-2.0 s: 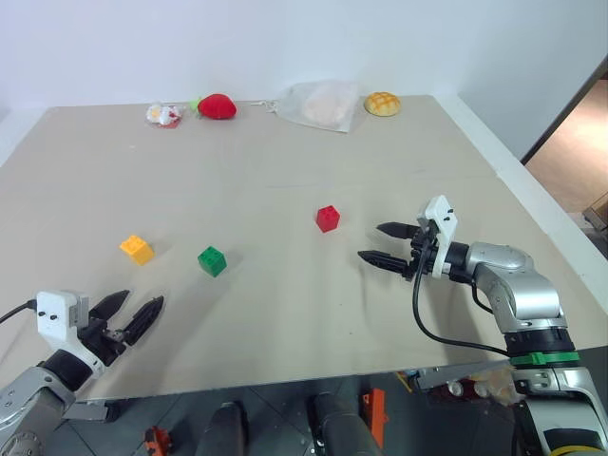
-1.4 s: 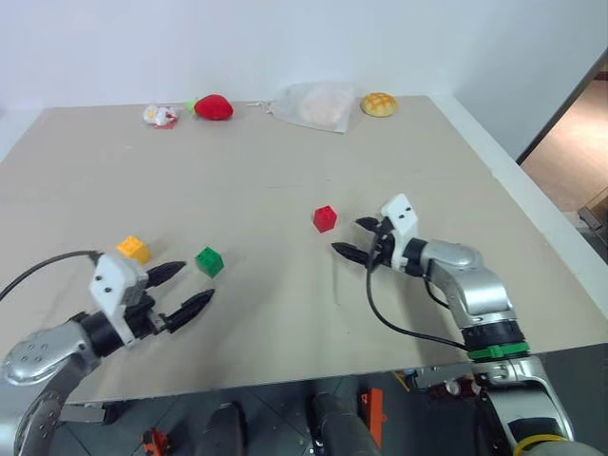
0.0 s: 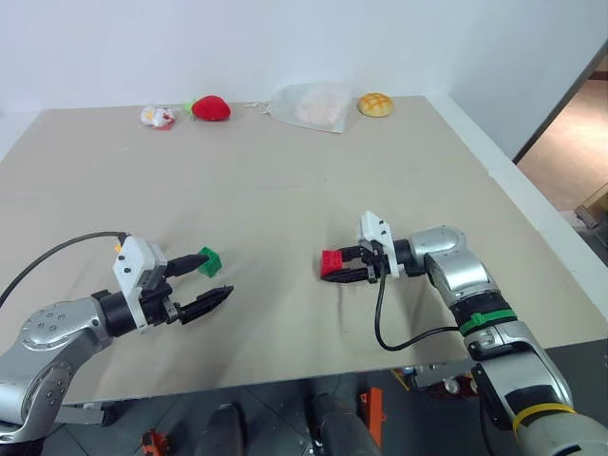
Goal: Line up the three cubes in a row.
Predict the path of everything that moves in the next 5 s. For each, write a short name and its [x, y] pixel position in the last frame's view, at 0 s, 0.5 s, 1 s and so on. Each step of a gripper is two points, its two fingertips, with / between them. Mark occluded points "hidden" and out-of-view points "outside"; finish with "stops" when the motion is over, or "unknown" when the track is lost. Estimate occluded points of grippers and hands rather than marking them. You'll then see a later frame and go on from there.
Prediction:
green cube: [209, 261] [209, 261] [209, 261] [209, 261] [208, 261] [207, 260] [227, 264] [259, 268] [278, 271] stops
left gripper: [209, 257]/[234, 287] [206, 263]/[231, 292] [181, 264]/[207, 287] [170, 275]/[196, 296] [183, 265]/[209, 281] [194, 258]/[221, 267] [220, 258]/[245, 271] [256, 261]/[275, 279] [273, 262]/[288, 284] [254, 263]/[266, 287] [209, 268]/[222, 288]
right gripper: [329, 254]/[320, 277] [323, 256]/[315, 280] [316, 254]/[318, 287] [362, 204]/[363, 241] [348, 195]/[348, 234] [336, 200]/[335, 240] [335, 204]/[333, 242] [349, 211]/[343, 248] [356, 212]/[349, 249] [352, 210]/[345, 247] [341, 208]/[335, 246]

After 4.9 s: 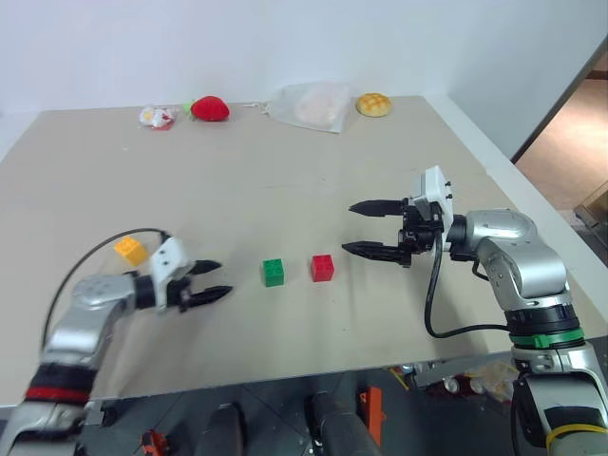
yellow cube: [133, 250] [133, 250] [133, 250] [133, 250] [133, 250] [211, 261] [231, 267] [231, 270] [228, 273] [226, 276] [225, 277]
left gripper: [222, 264]/[233, 287] [157, 281]/[181, 292] [125, 265]/[151, 274] [117, 253]/[141, 261] [125, 249]/[149, 254] [210, 257]/[225, 272] [232, 263]/[244, 279] [231, 266]/[243, 283] [229, 268]/[240, 287] [227, 271]/[237, 290] [228, 268]/[238, 292]
right gripper: [348, 209]/[341, 246] [313, 205]/[309, 245] [301, 203]/[297, 245] [296, 203]/[291, 245] [300, 202]/[295, 244] [323, 205]/[317, 245] [343, 212]/[335, 250] [350, 214]/[342, 251] [355, 215]/[347, 253] [366, 221]/[356, 259] [371, 224]/[360, 262]

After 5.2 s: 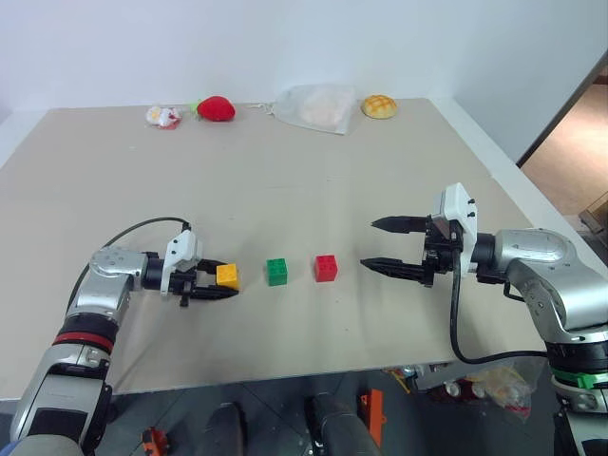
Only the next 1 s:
left gripper: [230, 266]/[239, 292] [185, 269]/[196, 293] [132, 278]/[152, 290]
right gripper: [371, 224]/[360, 261] [365, 218]/[353, 253] [361, 229]/[348, 257]

